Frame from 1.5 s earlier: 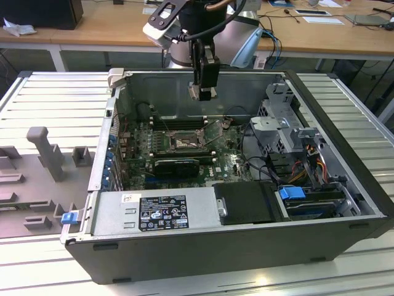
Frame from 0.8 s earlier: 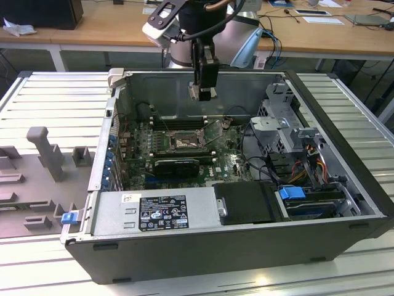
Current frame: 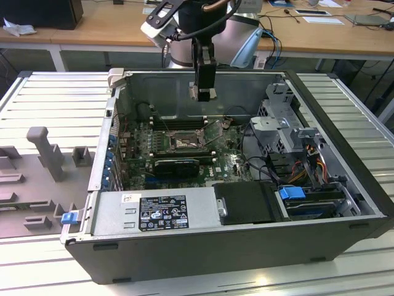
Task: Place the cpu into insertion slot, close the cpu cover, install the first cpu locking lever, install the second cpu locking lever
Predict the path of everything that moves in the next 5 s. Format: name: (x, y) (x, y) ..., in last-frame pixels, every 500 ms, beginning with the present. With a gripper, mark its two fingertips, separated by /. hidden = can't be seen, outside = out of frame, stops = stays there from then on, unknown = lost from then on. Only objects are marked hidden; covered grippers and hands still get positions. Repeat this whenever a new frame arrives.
square silver CPU chip: (203, 92) (202, 95) (202, 98) (201, 101) (201, 103) (201, 104) (201, 105) (201, 107) (201, 108) stops
gripper: (204, 101)/(201, 88) (202, 104)/(200, 90) (202, 105)/(200, 92) (201, 109)/(200, 96) (201, 111)/(199, 98) (201, 112)/(199, 99) (201, 113)/(199, 100) (201, 114)/(199, 101) (201, 115)/(199, 102) stops

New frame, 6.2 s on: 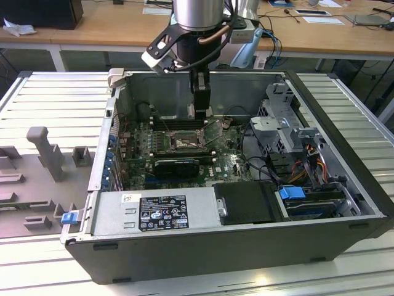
square silver CPU chip: (200, 112) (200, 114) (199, 117) (199, 118) (198, 119) (198, 119) (198, 120) stops
gripper: (200, 119)/(199, 106) (200, 121)/(198, 108) (199, 125)/(198, 112) (199, 126)/(197, 113) (199, 127)/(197, 114) (199, 128)/(197, 114) (199, 128)/(197, 115) (199, 129)/(197, 116) stops

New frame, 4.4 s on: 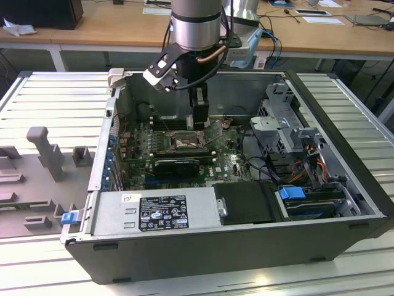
square silver CPU chip: (198, 122) (198, 123) (197, 125) (195, 127) (193, 130) (191, 131) (189, 133) (187, 134) (185, 136) stops
gripper: (198, 130)/(197, 117) (198, 131)/(196, 118) (198, 133)/(196, 120) (196, 135)/(194, 122) (194, 139)/(193, 126) (190, 141)/(189, 128) (188, 143)/(188, 130) (186, 144)/(185, 131) (185, 145)/(185, 132) stops

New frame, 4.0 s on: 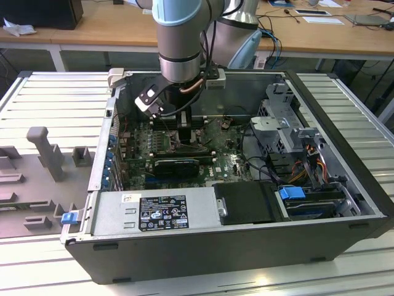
gripper: (185, 145)/(185, 132) (185, 146)/(184, 134) (186, 147)/(185, 135) (185, 148)/(185, 136) (186, 149)/(185, 134) (186, 146)/(185, 133) (186, 143)/(185, 135) (185, 137)/(185, 137) (186, 135)/(186, 135) (187, 135)/(187, 134) (189, 134)/(189, 134)

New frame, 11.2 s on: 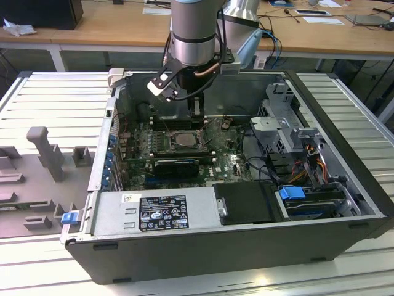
gripper: (196, 128)/(196, 128) (197, 128)/(197, 128) (197, 128)/(197, 128) (200, 128)/(200, 128) (200, 128)/(200, 128) (201, 128)/(201, 127) (201, 127)/(201, 127) (202, 127)/(202, 127) (203, 126)/(203, 126) stops

